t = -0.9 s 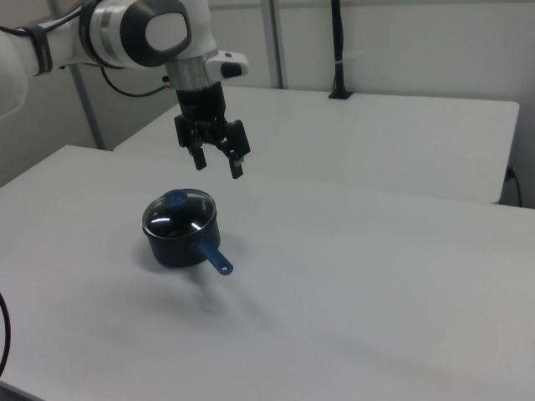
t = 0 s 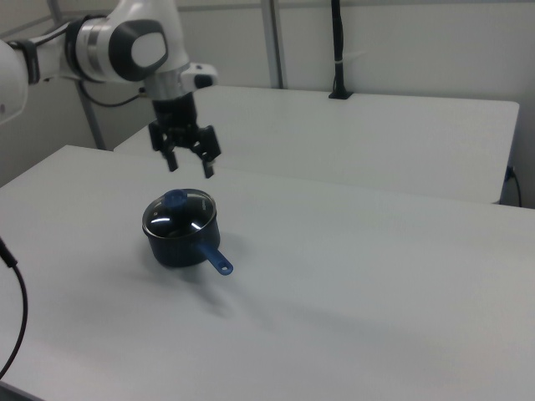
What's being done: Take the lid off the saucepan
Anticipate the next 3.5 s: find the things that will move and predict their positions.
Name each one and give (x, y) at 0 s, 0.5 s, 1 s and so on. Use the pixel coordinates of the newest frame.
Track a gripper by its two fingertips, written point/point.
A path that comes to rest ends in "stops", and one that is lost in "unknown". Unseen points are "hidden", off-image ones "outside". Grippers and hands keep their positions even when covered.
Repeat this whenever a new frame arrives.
glass lid with blue knob: (179, 213) (179, 213) (177, 211) (172, 205) (160, 214) (149, 265) (167, 291) (185, 316)
robot gripper: (173, 170)/(209, 176) (162, 192)/(195, 194) (160, 198)/(187, 198) (158, 192)/(182, 192) (146, 200)/(174, 200) (135, 249)/(166, 247) (149, 274)/(181, 271) (163, 300)/(196, 296)

